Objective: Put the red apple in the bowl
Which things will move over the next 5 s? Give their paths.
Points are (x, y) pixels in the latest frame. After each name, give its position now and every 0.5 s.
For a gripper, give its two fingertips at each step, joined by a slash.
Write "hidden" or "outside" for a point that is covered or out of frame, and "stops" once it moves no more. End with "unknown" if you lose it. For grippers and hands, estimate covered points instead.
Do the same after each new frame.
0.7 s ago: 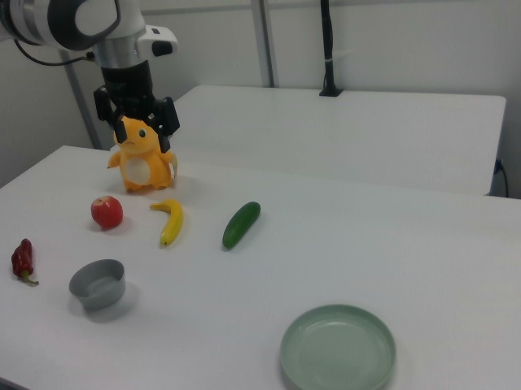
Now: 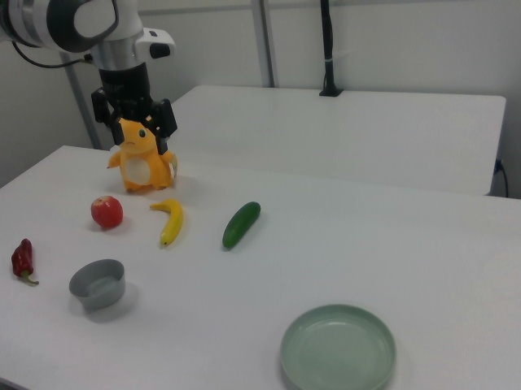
red apple: (107, 212) (107, 212) (107, 212) (107, 212) (107, 212) (107, 212) (110, 212) (113, 212) (114, 204) (113, 189) (100, 185)
gripper: (163, 152)/(124, 144) (153, 158)/(113, 151) (135, 147)/(98, 141) (123, 152)/(90, 148) (124, 179)/(94, 175) (116, 203)/(89, 199) (121, 212)/(95, 209) (124, 213)/(100, 212) (124, 212)/(103, 212) (123, 192)/(103, 192) (105, 160)/(85, 156)

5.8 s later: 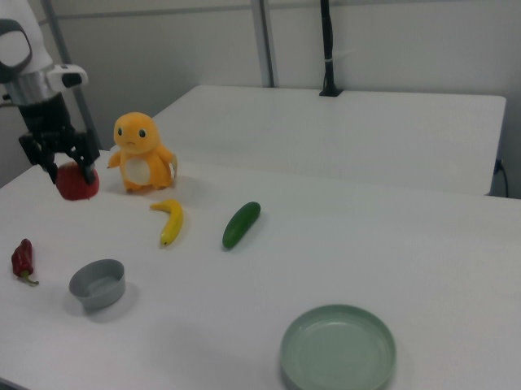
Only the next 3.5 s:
red apple: (77, 181) (85, 234) (91, 256) (93, 266) (95, 274) stops
gripper: (91, 182)/(61, 183) (99, 236)/(68, 237) (107, 256)/(77, 258) (107, 268)/(77, 269) (110, 268)/(73, 270) (108, 249)/(71, 249) (108, 176)/(71, 175) (141, 151)/(105, 146)

